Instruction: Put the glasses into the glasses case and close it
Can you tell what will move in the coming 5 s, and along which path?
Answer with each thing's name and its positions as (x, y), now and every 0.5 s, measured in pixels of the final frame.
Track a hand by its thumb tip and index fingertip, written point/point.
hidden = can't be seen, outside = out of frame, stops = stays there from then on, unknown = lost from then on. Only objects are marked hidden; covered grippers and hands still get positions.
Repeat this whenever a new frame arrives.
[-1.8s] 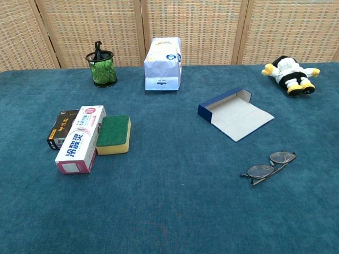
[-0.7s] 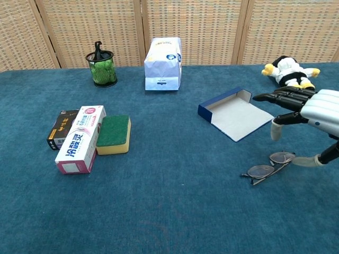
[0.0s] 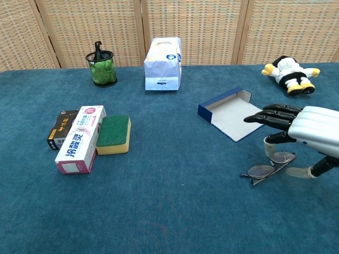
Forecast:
thin-framed glasses: (269, 167) (269, 167) (269, 167) (268, 167) (266, 167) (264, 154) (257, 121) (249, 100) (246, 96) (246, 108) (246, 114)
five-fingered robot hand: (287, 171)/(271, 157) (282, 173)/(266, 160) (278, 172)/(267, 161) (273, 171)/(265, 164) (267, 168)/(262, 164) (262, 154)/(259, 153) (255, 121)/(251, 121) (249, 100)/(246, 99) (247, 96)/(245, 94) (247, 104)/(242, 98) (236, 92)/(229, 88)

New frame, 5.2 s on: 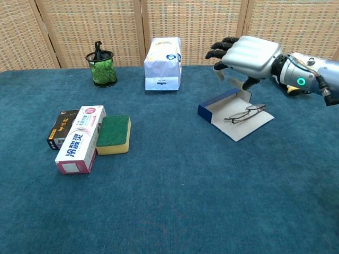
thin-framed glasses: (246, 114) (246, 114) (251, 118) (271, 131) (282, 142) (286, 147) (286, 147) (286, 147) (286, 146) (282, 143) (273, 137)
blue glasses case: (235, 114) (236, 114) (241, 117) (260, 128) (271, 137) (275, 141) stops
five-fingered robot hand: (229, 80)/(223, 80) (225, 72)/(211, 80) (231, 90)/(223, 98) (254, 97)/(245, 105) (267, 100)/(259, 112) (282, 101)/(262, 94) (296, 116)/(257, 75) (296, 141)/(253, 99) (288, 148)/(245, 108) (278, 145)/(238, 108) (270, 138)/(231, 101)

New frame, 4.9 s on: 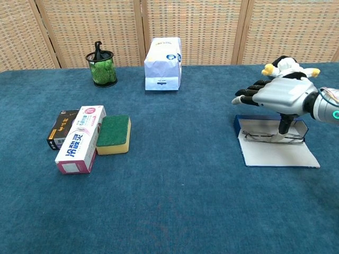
thin-framed glasses: (274, 138) (268, 132) (268, 132) (268, 132) (268, 132) (268, 132) (268, 132) (268, 131) (266, 128) (265, 126) hidden
blue glasses case: (275, 141) (275, 141) (275, 141) (275, 141) (275, 141) (275, 141) (275, 141) (275, 140) (271, 131) (269, 126) (268, 130)
five-fingered robot hand: (271, 140)/(232, 103) (263, 130)/(228, 93) (271, 132)/(233, 94) (285, 140)/(249, 105) (284, 157)/(257, 131) (280, 164)/(255, 141) (279, 168)/(255, 145) (278, 169)/(256, 148) (273, 155)/(257, 141) (272, 143)/(261, 133) (272, 140)/(264, 129)

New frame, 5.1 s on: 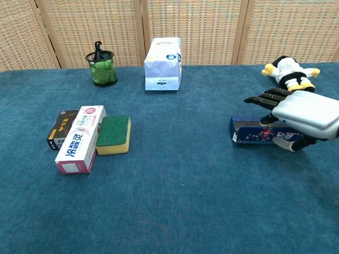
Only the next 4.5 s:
blue glasses case: (268, 131) (280, 152) (280, 155) (277, 157) (271, 159) (270, 160) stops
five-fingered robot hand: (272, 139)/(264, 129) (293, 153)/(281, 143) (294, 152)/(279, 142) (287, 149)/(272, 141) (280, 150)/(258, 135) (278, 150)/(226, 108) (288, 160)/(231, 120) (286, 168)/(236, 138) (276, 165)/(244, 145) (275, 165)/(248, 147)

